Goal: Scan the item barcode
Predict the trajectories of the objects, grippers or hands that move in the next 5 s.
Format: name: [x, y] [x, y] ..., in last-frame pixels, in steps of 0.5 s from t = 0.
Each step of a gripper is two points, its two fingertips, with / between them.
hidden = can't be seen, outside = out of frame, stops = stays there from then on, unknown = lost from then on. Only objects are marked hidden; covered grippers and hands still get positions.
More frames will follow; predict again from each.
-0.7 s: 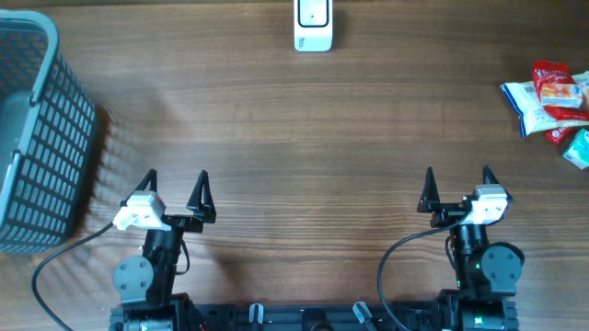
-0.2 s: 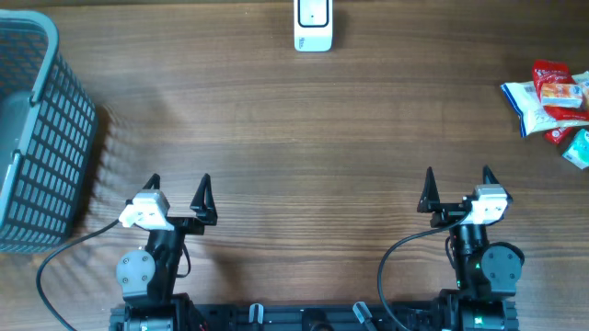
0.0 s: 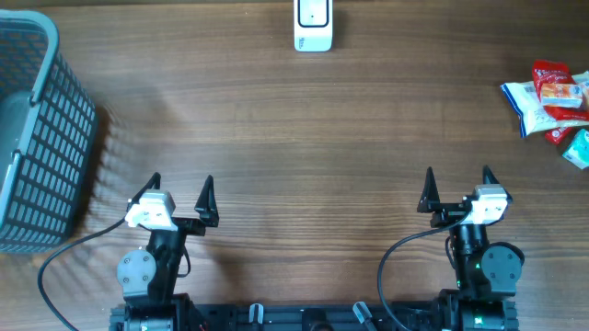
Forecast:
robot's left gripper: [161, 174]/[207, 177] [148, 176]/[197, 175] [144, 178]/[193, 174] stops

